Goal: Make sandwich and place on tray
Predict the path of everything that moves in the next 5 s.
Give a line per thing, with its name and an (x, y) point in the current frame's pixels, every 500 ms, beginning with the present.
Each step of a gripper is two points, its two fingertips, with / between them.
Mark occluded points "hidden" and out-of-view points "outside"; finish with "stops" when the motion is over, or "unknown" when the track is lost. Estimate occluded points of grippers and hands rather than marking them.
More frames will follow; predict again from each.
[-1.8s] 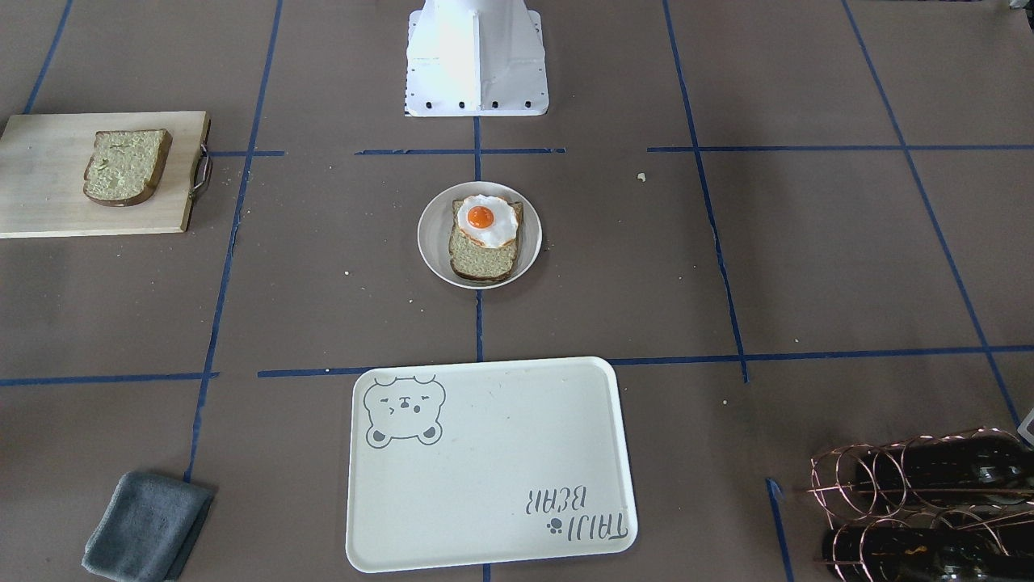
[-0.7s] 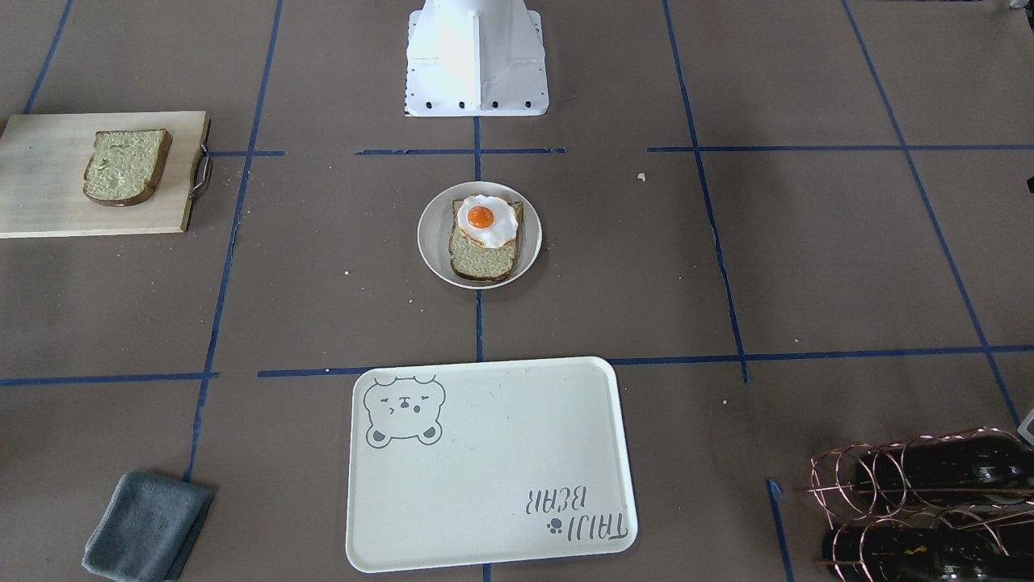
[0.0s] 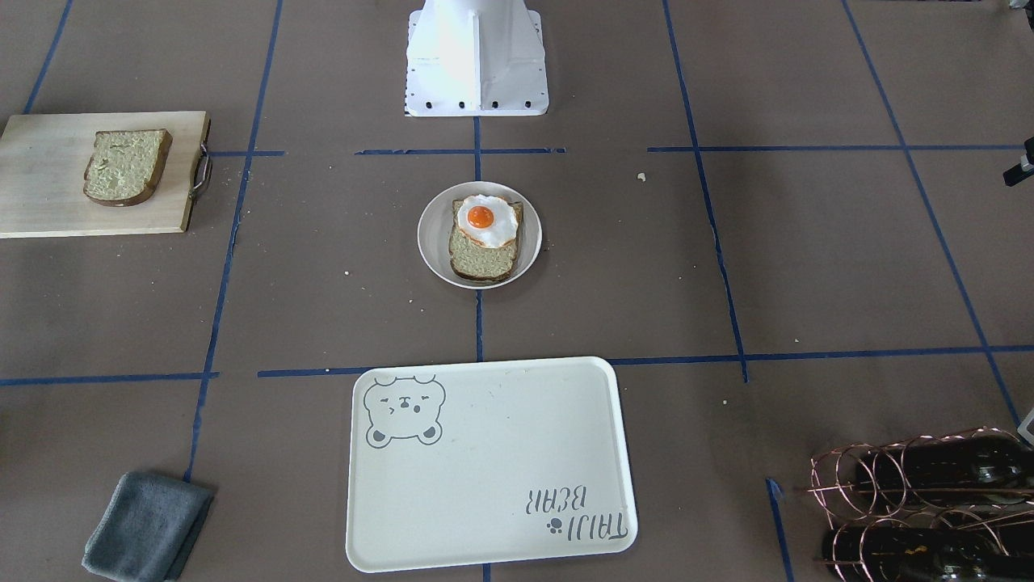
plain bread slice: (126, 167) (126, 167) (126, 167) (126, 167) (126, 167) (125, 167) (124, 167) (130, 160) (136, 152) (233, 169) (331, 187)
robot's right gripper: outside (31, 223)/outside (87, 181)/(36, 187) (104, 163)/(58, 167) (113, 159)/(73, 161) (110, 161)/(77, 163) (104, 163)/(87, 164) (103, 160)/(98, 161) (104, 145)/(101, 146) (124, 159)/(121, 160) (269, 192)/(265, 193)

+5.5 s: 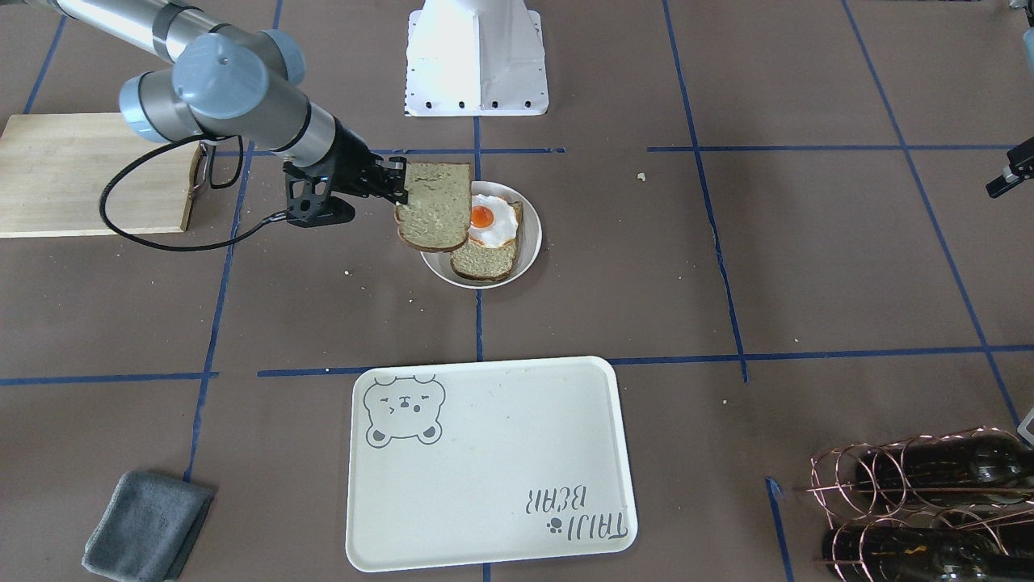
plain bread slice: (435, 205) (453, 212) (472, 219) (486, 225) stops
robot's left gripper: outside/(992, 195) outside/(991, 196) outside/(991, 195) outside/(991, 196) outside/(990, 196) (1004, 229)/(953, 209) (829, 261)/(781, 255) (646, 244)/(602, 239) (557, 218)/(528, 215) (546, 220)/(524, 218) (541, 227)/(525, 225)
robot's right gripper: (404, 198)/(401, 199) (450, 210)/(446, 210) (455, 211)/(452, 211) (457, 211)/(453, 211) (461, 212)/(448, 212) (473, 207)/(427, 205) (414, 197)/(367, 195) (350, 209)/(305, 203) (327, 216)/(281, 210) (318, 218)/(273, 212) (317, 219)/(272, 212)

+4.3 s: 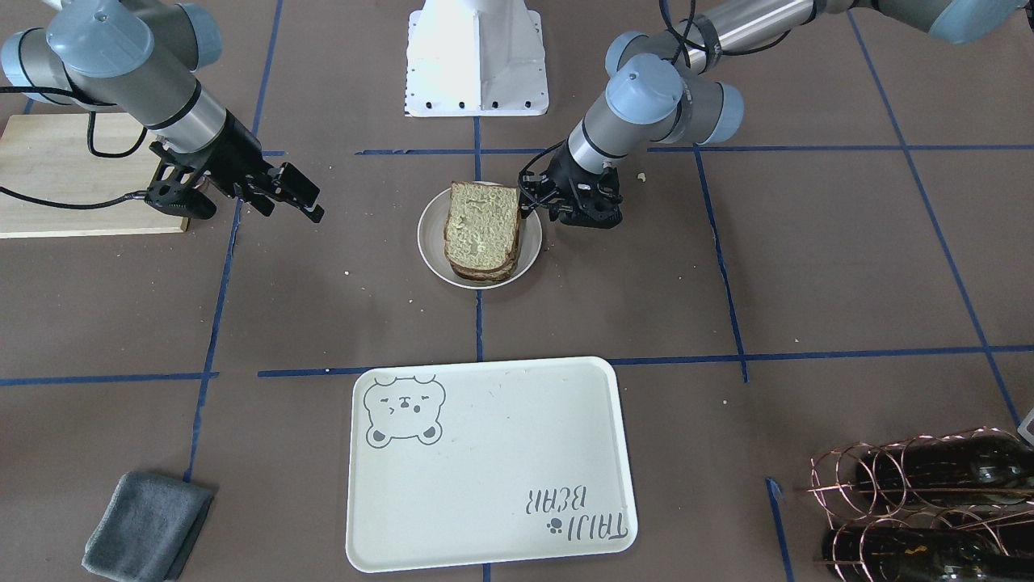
plain bread slice: (483, 228) (483, 228) (483, 228) (478, 245) (467, 278) (456, 311) (458, 363) (474, 430) (477, 443) stops
round white plate: (480, 234) (480, 234) (480, 234) (474, 251) (461, 284) (449, 317) (451, 371) (467, 443) (471, 454) stops
dark-crusted bread slice: (485, 239) (485, 239) (485, 239) (478, 256) (465, 288) (453, 321) (454, 373) (471, 441) (474, 451) stops
robot's left gripper: (548, 218)/(522, 215) (543, 224)/(524, 221) (540, 231)/(524, 229) (533, 238)/(525, 236) (525, 240)/(521, 239) (511, 260)/(509, 261) (488, 335)/(487, 337) (505, 392)/(504, 394) (510, 399)/(505, 403) (523, 395)/(511, 404) (606, 338)/(592, 342)
robot's right gripper: (320, 218)/(274, 212) (317, 218)/(272, 212) (317, 219)/(271, 213) (316, 221)/(271, 214) (313, 221)/(268, 214) (301, 215)/(256, 208) (291, 209)/(246, 202) (288, 203)/(243, 197) (288, 203)/(244, 196) (287, 204)/(243, 197) (243, 215)/(199, 206)

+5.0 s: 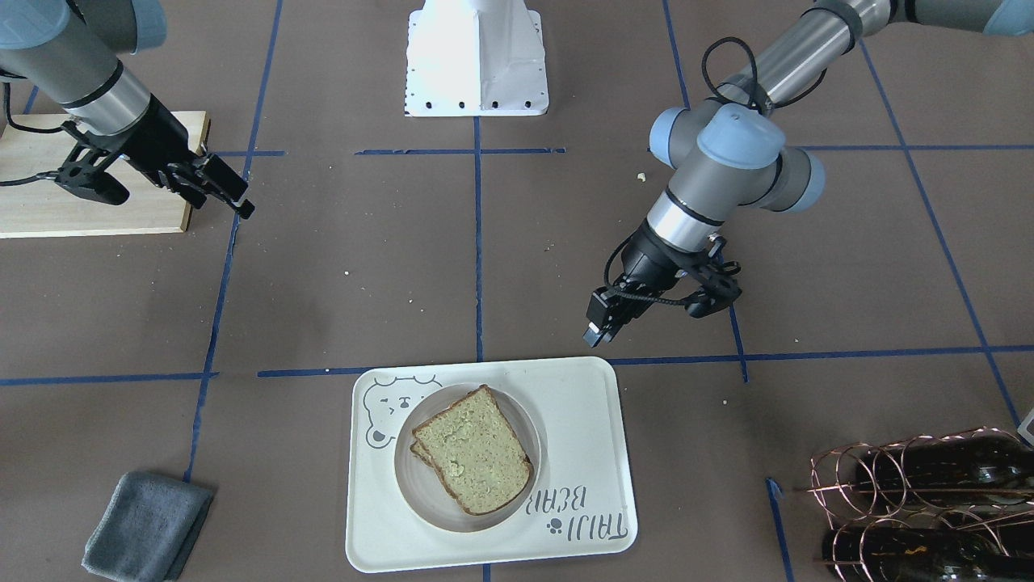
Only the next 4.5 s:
robot's left gripper: (600, 342)/(587, 347) (764, 285)/(747, 281) (982, 269)/(958, 262) outside outside outside/(1032, 162) outside outside/(1032, 161) stops
robot's right gripper: (249, 214)/(205, 205) (91, 224)/(41, 219) outside outside outside outside outside outside outside outside

